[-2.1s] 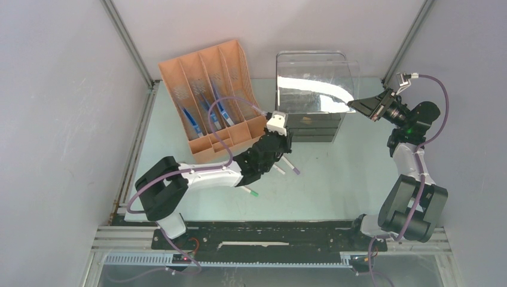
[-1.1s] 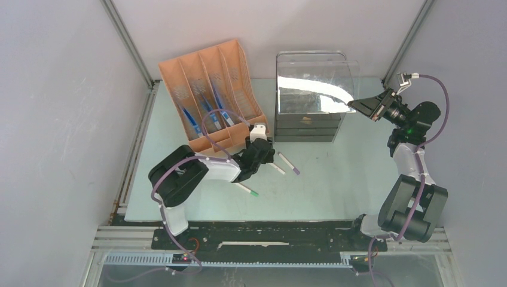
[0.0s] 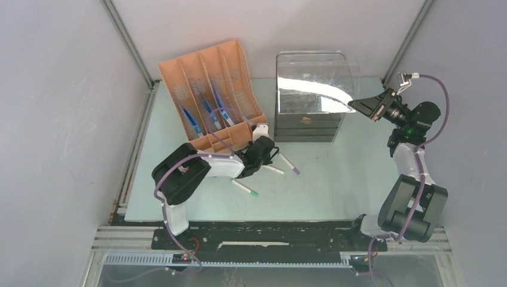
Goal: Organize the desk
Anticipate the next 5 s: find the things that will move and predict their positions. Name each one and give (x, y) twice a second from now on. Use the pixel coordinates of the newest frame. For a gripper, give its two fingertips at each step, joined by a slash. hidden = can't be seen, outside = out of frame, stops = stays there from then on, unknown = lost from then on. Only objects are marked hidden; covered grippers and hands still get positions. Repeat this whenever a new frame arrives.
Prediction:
small beige eraser: hidden hidden (276, 135) (287, 123) (291, 119) (294, 117) (297, 115) stops
robot's left gripper: (266, 154)/(268, 154) (265, 148)/(267, 148) (275, 126)/(277, 126) (286, 117)/(288, 116) (286, 114)/(287, 113) (287, 111)/(289, 109) (289, 109)/(293, 105) (290, 111)/(297, 107) (287, 124)/(298, 123) (277, 133)/(292, 140) (281, 124)/(294, 133)

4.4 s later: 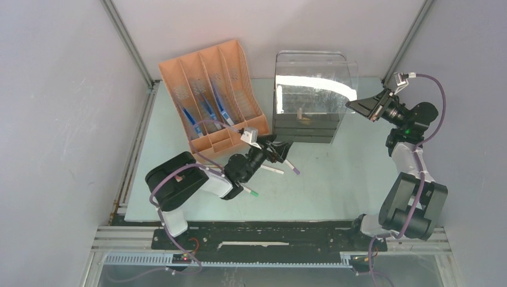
clear cabinet lid: (315, 88) (314, 92) (313, 97) (312, 101) stops
robot's left gripper: (277, 134)/(291, 140) (280, 124)/(293, 133) (286, 118)/(298, 128) (283, 120)/(294, 128) (266, 135)/(278, 141) (245, 139)/(262, 145) (236, 159)/(251, 166) (259, 153)/(271, 155) (281, 144)/(293, 140) (294, 138)/(301, 132) (298, 133)/(302, 129)
robot's right gripper: (347, 102)/(347, 102) (347, 104)/(347, 104) (346, 105)/(347, 105) (350, 109)/(353, 108) (355, 112)/(360, 111) (350, 121)/(358, 115) (345, 141)/(359, 131) (342, 141)/(354, 132) (337, 142)/(349, 133) (335, 143)/(348, 133) (331, 143)/(344, 133)

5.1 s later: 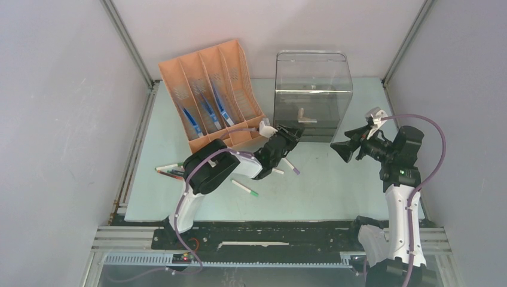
robot's left gripper: (299, 132)/(302, 128) (303, 126)/(303, 126) (300, 144)/(300, 144) (285, 160)/(291, 156) (257, 165)/(274, 168) (238, 164)/(259, 166) (237, 174)/(257, 171) (238, 184)/(254, 176) (235, 190)/(248, 184) (245, 184)/(245, 183) (246, 183)/(246, 183)

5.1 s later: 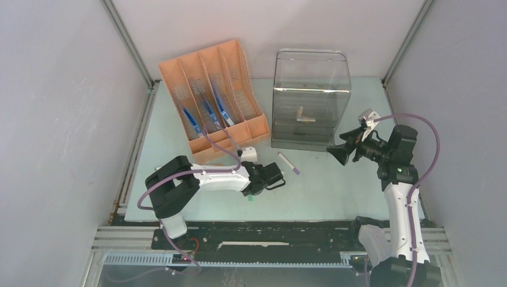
green-capped marker: (249, 186) (261, 180) (280, 166) (288, 144) (293, 131) (293, 128) (287, 132) (284, 134) (284, 134) hidden hidden
robot's left gripper: (248, 182)/(248, 182) (263, 176)/(263, 176) (282, 164)/(282, 164) (292, 142)/(292, 142) (295, 130)/(295, 130) (298, 123)/(298, 125) (292, 121)/(297, 129) (277, 112)/(288, 123) (240, 100)/(258, 107) (194, 126)/(219, 131) (192, 135)/(217, 141)
robot's right gripper: (327, 147)/(339, 135) (327, 147)/(339, 135) (327, 148)/(339, 135) (327, 148)/(339, 135) (326, 148)/(338, 136) (326, 148)/(338, 136) (326, 149)/(338, 136) (320, 154)/(329, 140) (302, 167)/(309, 149) (284, 163)/(294, 147) (289, 165)/(295, 157)

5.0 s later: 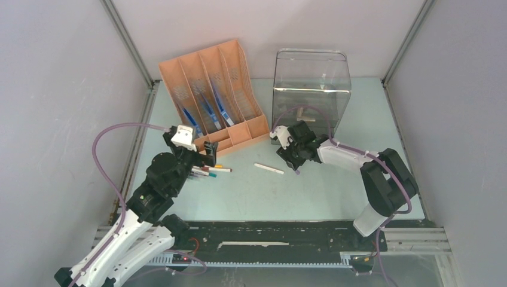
purple-capped marker: (289, 163) (289, 163) (288, 164) (284, 163) (287, 150) (301, 137) (306, 138) (309, 144) stops
robot's left gripper: (192, 135)/(217, 141) (194, 135)/(218, 142) (194, 135)/(219, 142) (194, 135)/(219, 142) (194, 135)/(219, 142) (196, 135)/(220, 143) (196, 136)/(221, 143) (198, 136)/(222, 144) (214, 141)/(235, 153) (238, 153)/(253, 169) (247, 160)/(257, 179)
robot's right gripper: (289, 165)/(295, 158) (288, 169)/(293, 163) (289, 165)/(289, 165) (288, 165)/(288, 165) (292, 152)/(292, 152) (316, 134)/(316, 134) (320, 127)/(320, 127) (318, 132)/(319, 130) (307, 150)/(312, 141) stops

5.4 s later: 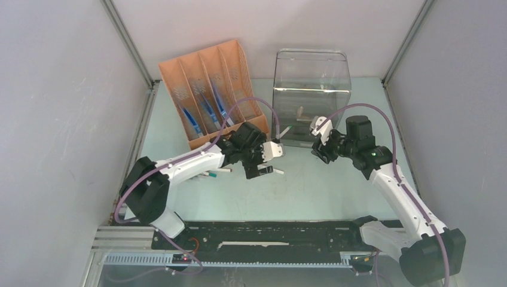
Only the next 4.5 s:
white marker: (269, 168) (269, 168) (269, 168) (269, 169) (269, 169) (269, 169) (269, 169) (267, 167) (266, 164) (276, 158)
robot's left gripper: (257, 152)/(261, 174) (257, 155)/(257, 176) (255, 155)/(254, 177) (257, 151)/(255, 172) (261, 157)/(258, 176) (263, 159)/(262, 169) (263, 170)/(263, 170) (259, 174)/(259, 174) (263, 171)/(263, 171) (278, 167)/(278, 167)
robot's right gripper: (312, 152)/(318, 142) (312, 152)/(318, 142) (312, 153)/(317, 142) (311, 153)/(316, 143) (312, 153)/(317, 143) (312, 153)/(317, 143) (312, 153)/(317, 143) (310, 156)/(315, 145) (301, 163)/(305, 150) (291, 164)/(293, 152)

